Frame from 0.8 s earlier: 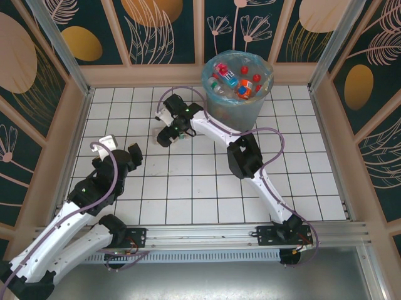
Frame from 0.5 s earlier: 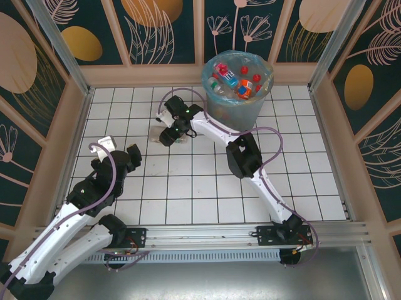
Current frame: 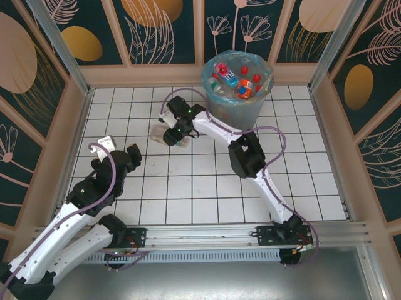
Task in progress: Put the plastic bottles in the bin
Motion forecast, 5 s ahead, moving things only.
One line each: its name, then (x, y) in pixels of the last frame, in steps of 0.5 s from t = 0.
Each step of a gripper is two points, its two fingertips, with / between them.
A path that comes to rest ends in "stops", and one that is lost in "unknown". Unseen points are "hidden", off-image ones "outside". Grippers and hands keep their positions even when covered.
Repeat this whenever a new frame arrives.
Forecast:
clear plastic bottle with cream label: (169, 136) (166, 123) (190, 60) (229, 58) (232, 76) (235, 86) (238, 88) (241, 89) (244, 90) stops
robot's left gripper: (107, 155)/(131, 146) (103, 153)/(127, 143) (122, 131)/(143, 124) (137, 125)/(157, 119) (131, 127)/(151, 121) (131, 127)/(151, 120) (131, 128)/(151, 120) (131, 128)/(151, 120) (130, 128)/(150, 121) (128, 128)/(149, 120) (126, 130)/(146, 120)
robot's right gripper: (168, 141)/(175, 134) (167, 129)/(174, 122) (189, 69)/(199, 63) (223, 77)/(233, 74) (226, 87)/(243, 81) (222, 69)/(236, 64) (223, 87)/(234, 82) (221, 70)/(233, 66) (221, 73)/(231, 70) (221, 65)/(235, 62) (239, 86)/(250, 83)

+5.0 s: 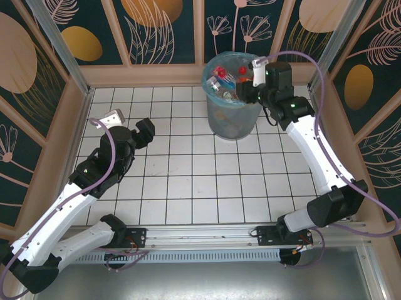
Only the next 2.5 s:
robot's left gripper: (126, 130)/(146, 120) (126, 130)/(146, 120) (116, 142)/(139, 130) (91, 162)/(112, 147) (95, 151)/(117, 143) (102, 140)/(124, 134)
robot's right gripper: (239, 85)/(250, 83) (240, 85)/(252, 83) (278, 91)/(299, 93) (286, 142)/(301, 148) (276, 143)/(293, 147) (277, 134)/(297, 139)

